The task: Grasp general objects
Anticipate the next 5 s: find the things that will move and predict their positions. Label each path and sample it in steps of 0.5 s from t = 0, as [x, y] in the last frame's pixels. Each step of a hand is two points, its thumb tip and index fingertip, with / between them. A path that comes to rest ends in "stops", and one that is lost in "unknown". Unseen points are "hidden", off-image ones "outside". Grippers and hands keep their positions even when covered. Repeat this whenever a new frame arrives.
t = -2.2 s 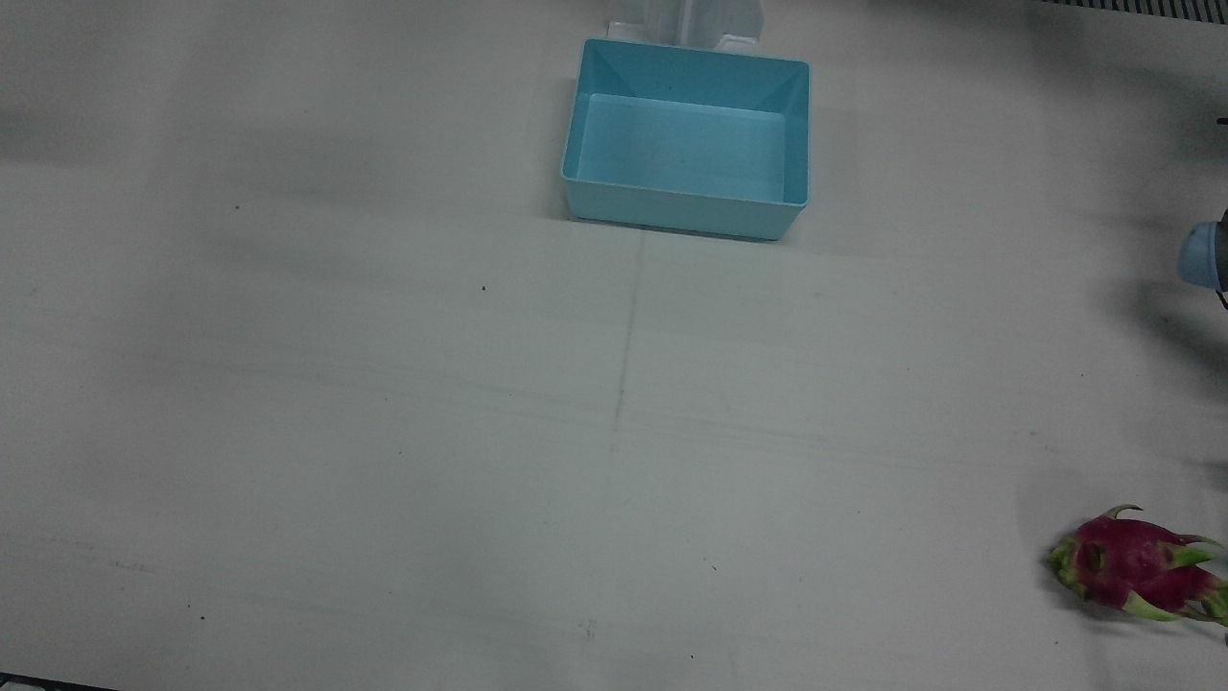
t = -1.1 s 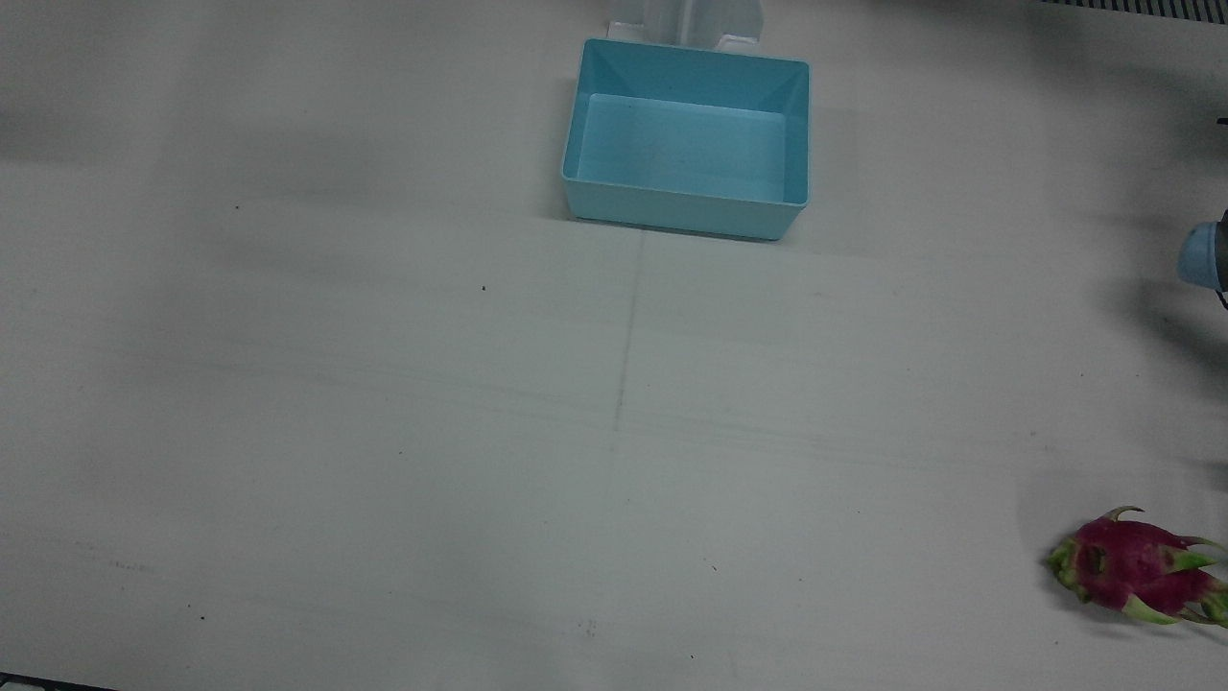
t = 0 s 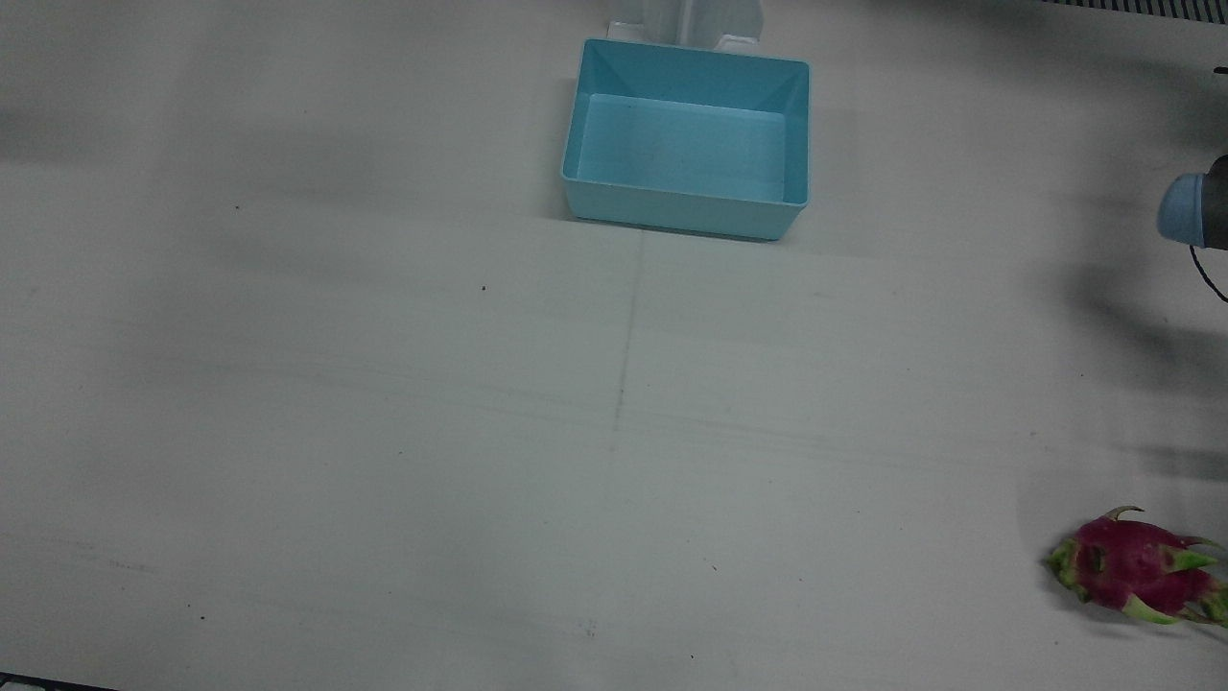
five-fingered robot hand: outside outside outside [1059, 415]/[1151, 655] [1049, 440]/[1141, 667] [1040, 463]/[1132, 676] [1037, 471]/[1124, 656] [1035, 478]/[1117, 636] [1032, 486]/[1109, 616] [1042, 492]/[1133, 645] [1052, 499]/[1156, 674]

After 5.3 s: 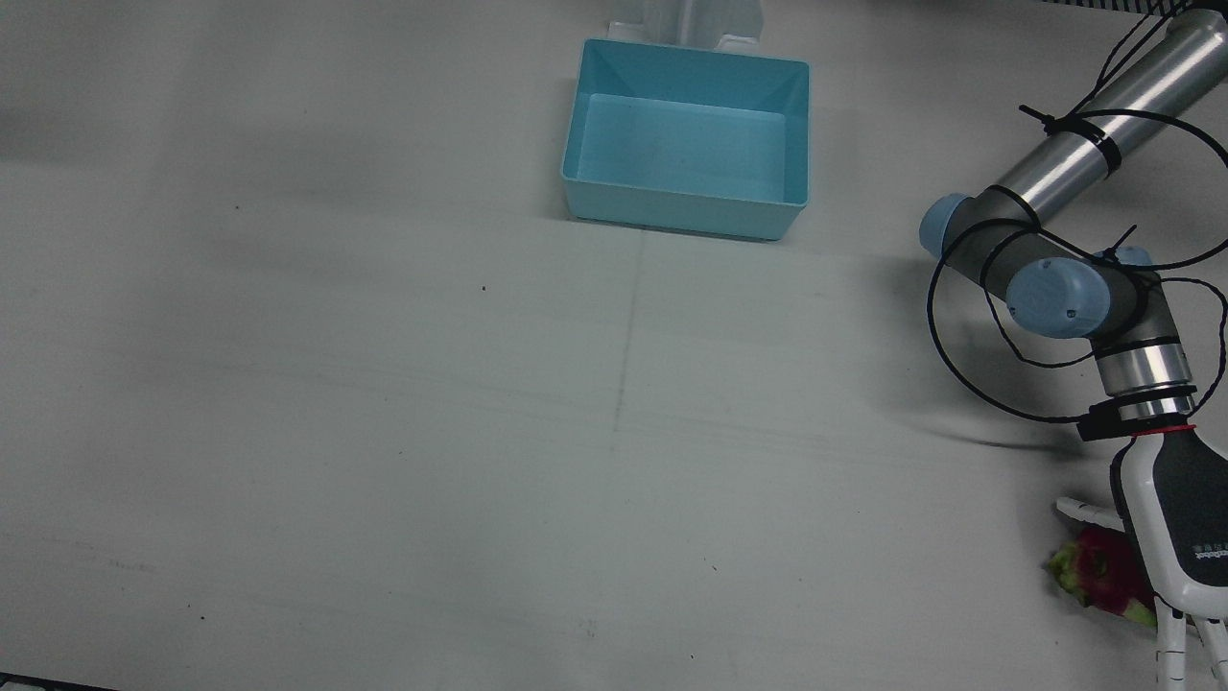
pink dragon fruit: [1138, 578] [1136, 583] [1135, 585] [1133, 585] [1129, 585] [1127, 573] [1129, 549] [1085, 521] [976, 486] [828, 352] [669, 187]
five-fingered robot hand: [1057, 503]/[1170, 689] [1065, 504]/[1170, 689] [1069, 505]/[1149, 665] [1070, 505]/[1127, 640] [1053, 503]/[1120, 632] [1039, 483]/[1124, 621] [1035, 450]/[1134, 606] [1005, 408]/[1086, 577] [939, 354]/[954, 528] [844, 241]/[794, 377] [739, 110]/[624, 194]

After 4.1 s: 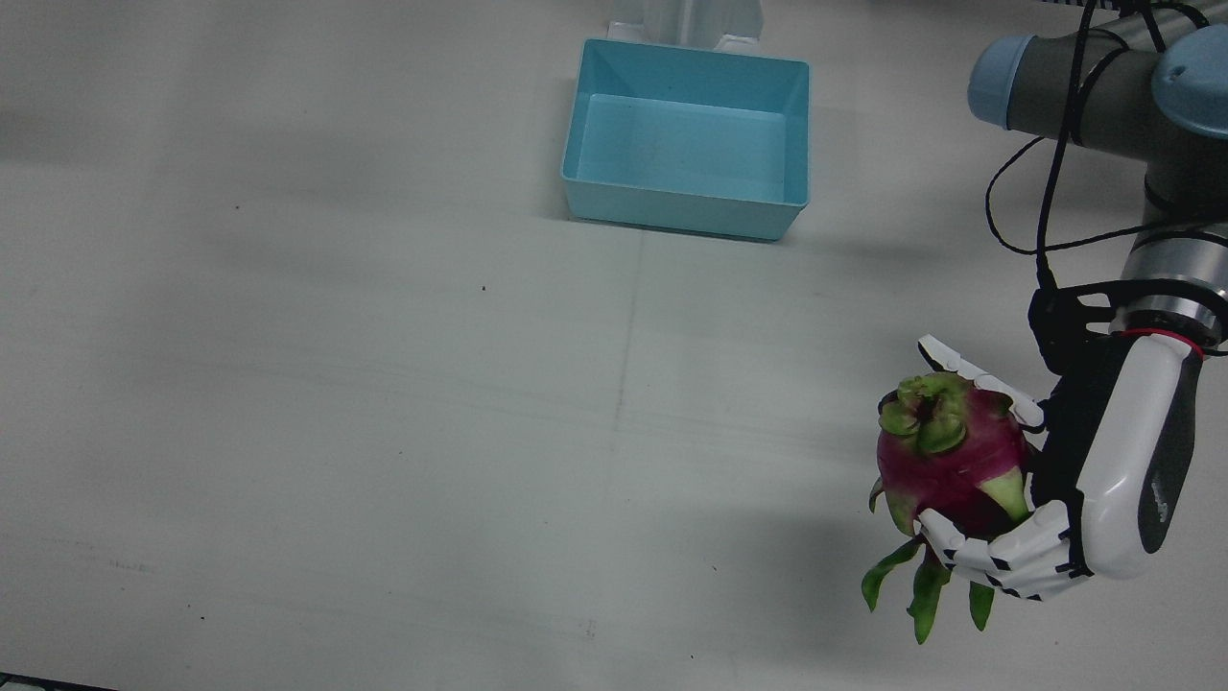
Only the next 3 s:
pink dragon fruit: [950, 478] [791, 313] [649, 162] [632, 121] [616, 81] [637, 69] [692, 85]
five-fingered robot hand: [923, 342]/[923, 516] [819, 210]/[754, 334] [725, 91]/[602, 167] [708, 61]/[585, 122] [691, 31]/[568, 77] [686, 24]/[547, 65] [690, 37]/[523, 82]

